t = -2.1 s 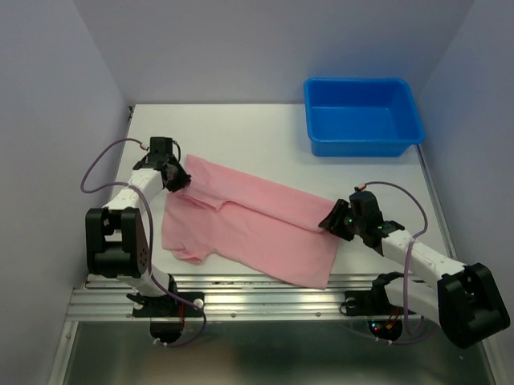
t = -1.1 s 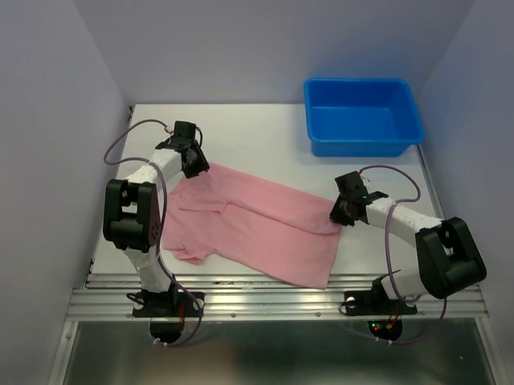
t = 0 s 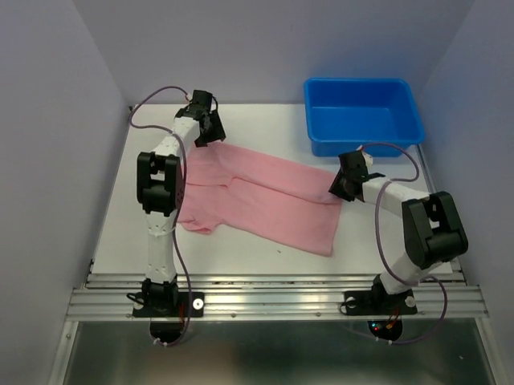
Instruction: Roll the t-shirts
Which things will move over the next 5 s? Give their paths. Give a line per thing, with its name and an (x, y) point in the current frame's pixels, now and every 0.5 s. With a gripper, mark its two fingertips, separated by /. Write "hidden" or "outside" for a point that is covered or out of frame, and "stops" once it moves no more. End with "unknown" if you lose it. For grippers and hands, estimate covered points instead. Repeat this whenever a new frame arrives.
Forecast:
robot's left gripper: (207, 145)/(221, 140) (160, 184)/(175, 177) (175, 226)/(185, 217) (181, 225)/(188, 218) (181, 213)/(181, 213) (169, 210)/(181, 201) (175, 223)/(181, 218) (178, 225)/(185, 219) (181, 219)/(181, 219) (179, 216)/(179, 216) (179, 213)/(179, 213)
robot's right gripper: (333, 191)/(340, 194) (335, 196)/(347, 202) (331, 200)/(346, 206) (331, 200)/(346, 207) (332, 201)/(348, 208) (333, 201)/(349, 208) (333, 201)/(350, 209) (333, 202)/(350, 209) (311, 219)/(331, 222) (291, 255)/(307, 250) (297, 254)/(306, 252)

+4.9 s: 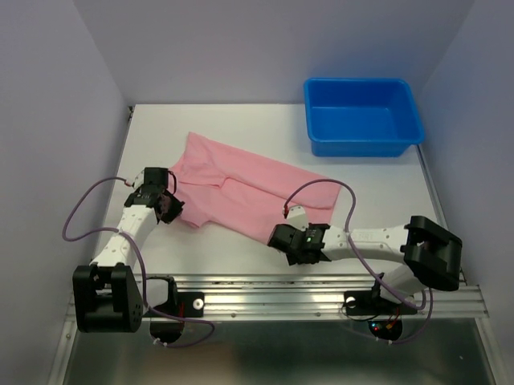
pink t-shirt: (250, 195) (251, 194) (254, 190) (253, 186) stops
robot's left gripper: (179, 213)/(179, 213) (180, 202)/(180, 202) (191, 181)/(191, 181) (196, 167)/(196, 167) (202, 163)/(202, 163) (209, 158)/(209, 158) (204, 158)/(222, 150) (196, 144)/(219, 135) (199, 162)/(221, 153) (200, 168)/(222, 160) (192, 177)/(213, 168)
robot's right gripper: (295, 255)/(308, 251) (301, 251)/(301, 251) (296, 239)/(296, 239) (307, 223)/(307, 223) (308, 217)/(308, 217) (308, 216)/(308, 216) (315, 212)/(324, 211) (312, 207)/(321, 207) (288, 219)/(295, 218) (319, 218)/(327, 218) (315, 214)/(328, 214)

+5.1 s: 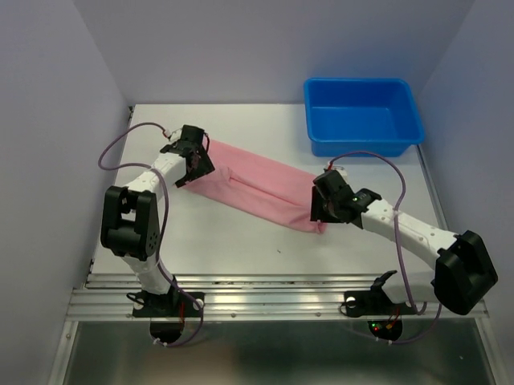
robot's left gripper: (186, 183)/(206, 173) (183, 191)/(197, 183) (191, 187)/(191, 187) (189, 184)/(189, 184) (186, 188)/(193, 183) (177, 179)/(179, 178) (171, 186)/(178, 181) (175, 180)/(178, 178) (174, 184)/(175, 184) (166, 171)/(185, 162) (211, 170)/(228, 168)
robot's right gripper: (312, 216)/(327, 217) (311, 221)/(323, 222) (318, 227)/(318, 227) (318, 225)/(318, 225) (321, 231)/(333, 232) (314, 212)/(314, 212) (318, 225)/(318, 225) (318, 222)/(318, 222) (319, 224)/(319, 224) (315, 211)/(326, 212) (315, 209)/(331, 211)

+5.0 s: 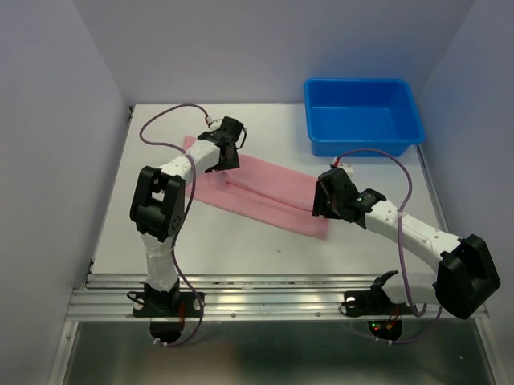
pink t-shirt: (250, 187) (250, 187) (251, 187) (251, 187) (251, 187) (251, 187) (251, 187) (252, 188) (254, 191) (257, 193) (260, 195)
robot's left gripper: (212, 170)/(228, 168) (223, 173)/(223, 173) (225, 172)/(232, 171) (210, 166)/(222, 165) (169, 164)/(182, 158) (164, 176)/(180, 166) (165, 185)/(181, 175) (182, 195)/(195, 185) (187, 183)/(199, 174) (217, 149)/(229, 142) (223, 137)/(237, 133)
robot's right gripper: (315, 209)/(331, 211) (316, 209)/(332, 211) (316, 211)/(332, 213) (315, 212)/(331, 214) (315, 212)/(331, 214) (316, 211)/(332, 214) (326, 203)/(341, 207) (316, 188)/(323, 189) (318, 196)/(321, 197) (287, 236)/(290, 237) (289, 227)/(294, 228)

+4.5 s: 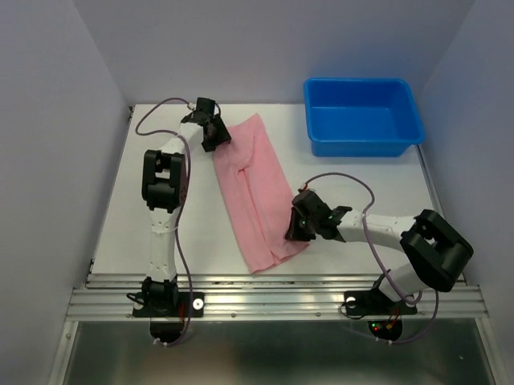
pink t-shirt: (257, 193) (260, 195) (263, 196) (263, 196) (263, 194) (263, 184) (263, 176) stops
robot's left gripper: (217, 149)/(229, 142) (223, 137)/(237, 133) (222, 150)/(227, 149) (232, 188)/(237, 186) (237, 182)/(242, 181) (237, 167)/(242, 166) (219, 178)/(232, 175) (215, 207)/(239, 199) (215, 224)/(238, 215) (214, 238)/(235, 228) (224, 241)/(235, 235)
robot's right gripper: (287, 236)/(290, 237) (289, 227)/(294, 228) (295, 220)/(300, 221) (299, 219)/(304, 219) (297, 212)/(301, 212) (287, 196)/(294, 197) (291, 202)/(308, 205) (287, 218)/(310, 222) (286, 222)/(311, 226) (283, 226)/(308, 230) (278, 231)/(301, 235)

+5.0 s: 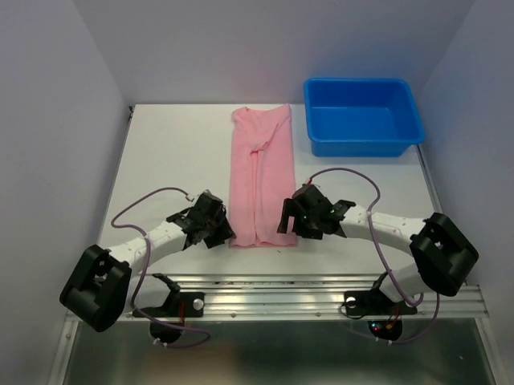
pink t-shirt: (263, 176) (263, 176) (263, 176) (263, 176) (263, 176) (263, 175) (263, 167) stops
robot's left gripper: (224, 241)/(235, 235) (228, 242)/(236, 238) (226, 243)/(233, 239) (229, 243)/(233, 241) (232, 242)/(232, 242) (233, 237)/(233, 237) (239, 209)/(239, 209) (233, 199)/(233, 199) (235, 198)/(235, 198) (233, 201)/(233, 201) (231, 205)/(231, 205)
robot's right gripper: (278, 231)/(301, 235) (285, 235)/(299, 239) (289, 238)/(296, 240) (290, 238)/(296, 240) (291, 239)/(295, 240) (293, 237)/(293, 237) (289, 212)/(289, 212) (291, 198)/(291, 198) (290, 200)/(290, 200) (290, 205)/(290, 205) (288, 204)/(288, 204)

